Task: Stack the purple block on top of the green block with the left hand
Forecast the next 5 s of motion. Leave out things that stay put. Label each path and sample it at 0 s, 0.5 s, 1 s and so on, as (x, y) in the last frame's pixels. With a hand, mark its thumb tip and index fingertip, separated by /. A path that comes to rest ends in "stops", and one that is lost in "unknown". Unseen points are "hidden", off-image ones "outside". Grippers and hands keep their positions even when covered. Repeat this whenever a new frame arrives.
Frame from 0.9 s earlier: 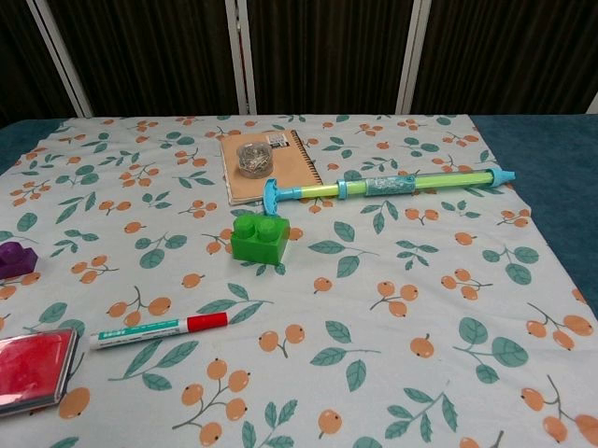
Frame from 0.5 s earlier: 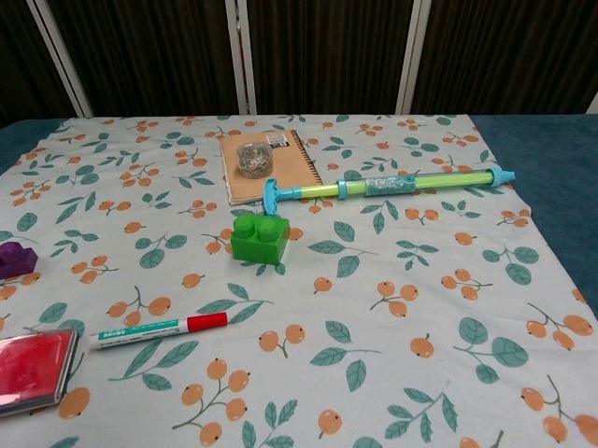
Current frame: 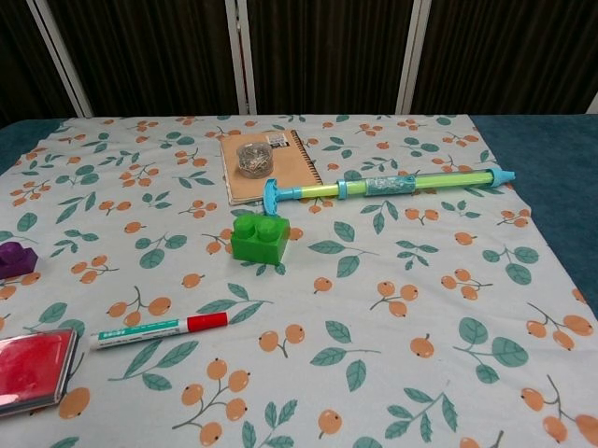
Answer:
left robot hand: outside outside outside outside outside (0, 286)/(8, 236) (2, 289)/(11, 241) (7, 284)/(16, 244) (9, 287)/(18, 246) (9, 277)/(16, 246) (18, 273)/(20, 245)

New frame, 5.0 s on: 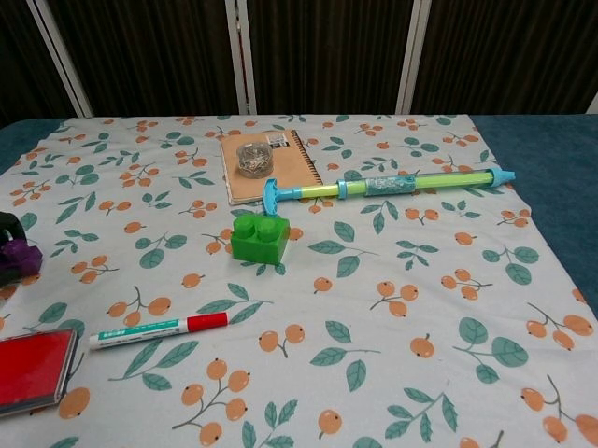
purple block: (11, 259) (35, 208) (130, 185) (191, 190) (228, 200) (256, 212) (259, 219) (255, 225) stops
left robot hand: (18, 273)/(20, 245) (40, 224)/(49, 195) (130, 200)/(144, 173) (190, 206)/(207, 176) (228, 216)/(242, 186) (252, 231)/(268, 196) (256, 236)/(271, 204) (253, 243)/(267, 211) (251, 242)/(266, 210) (240, 231)/(272, 176) (229, 221)/(279, 143)

